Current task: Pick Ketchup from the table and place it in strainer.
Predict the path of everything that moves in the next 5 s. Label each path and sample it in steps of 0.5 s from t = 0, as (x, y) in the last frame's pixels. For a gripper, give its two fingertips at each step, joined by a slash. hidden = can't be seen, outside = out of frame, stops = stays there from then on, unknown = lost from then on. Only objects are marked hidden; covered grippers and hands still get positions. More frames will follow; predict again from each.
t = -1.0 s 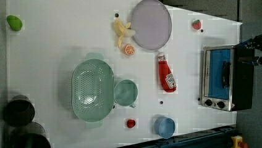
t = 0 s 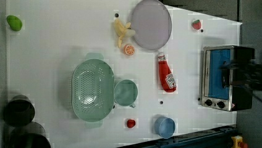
red ketchup bottle: (167, 75) (167, 75) (167, 75) (167, 75) (169, 73) (176, 71) (196, 74) (213, 69) (187, 75) (145, 84) (114, 91)
robot gripper: (221, 67)/(231, 83) (184, 77)/(199, 81) (179, 76)/(192, 76) (166, 80)/(179, 80) (162, 82)/(172, 81) (166, 82)/(174, 82) (185, 86)/(193, 85) (198, 84)/(205, 83) (172, 91)/(181, 90) (129, 97)/(138, 97) (97, 103)/(108, 103)

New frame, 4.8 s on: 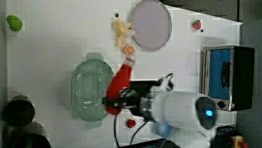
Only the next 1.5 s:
red ketchup bottle: (119, 89) (105, 93) (95, 93) (92, 91)
robot gripper: (103, 101)/(113, 101) (89, 106)/(100, 106) (89, 101)/(104, 102) (118, 83)/(137, 90)

